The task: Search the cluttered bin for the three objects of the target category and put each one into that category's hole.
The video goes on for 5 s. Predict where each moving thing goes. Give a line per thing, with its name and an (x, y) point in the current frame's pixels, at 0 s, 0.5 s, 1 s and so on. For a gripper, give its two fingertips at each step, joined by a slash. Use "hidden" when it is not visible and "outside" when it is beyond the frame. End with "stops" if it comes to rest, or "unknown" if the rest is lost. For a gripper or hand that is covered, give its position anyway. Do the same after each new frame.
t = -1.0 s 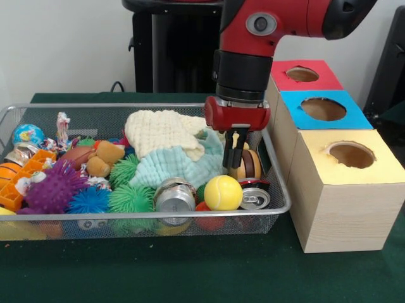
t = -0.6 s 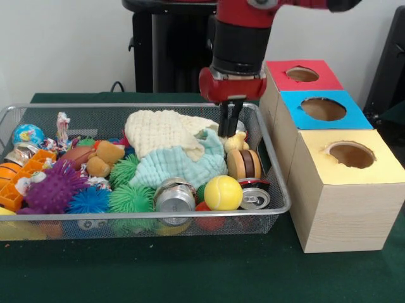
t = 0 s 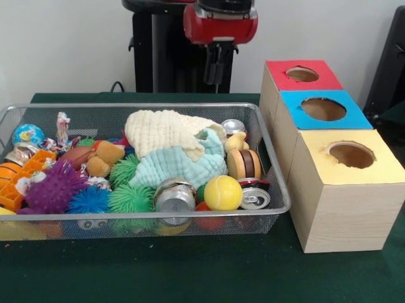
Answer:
gripper: (210, 78)/(210, 78) (208, 72)/(208, 72) (211, 83)/(211, 83) (217, 99)/(217, 99) (221, 116)/(221, 116) (226, 128)/(226, 128) (222, 131)/(222, 131) (226, 129)/(202, 129) (222, 131)/(198, 131) (190, 138)/(167, 136) (159, 144)/(136, 140)

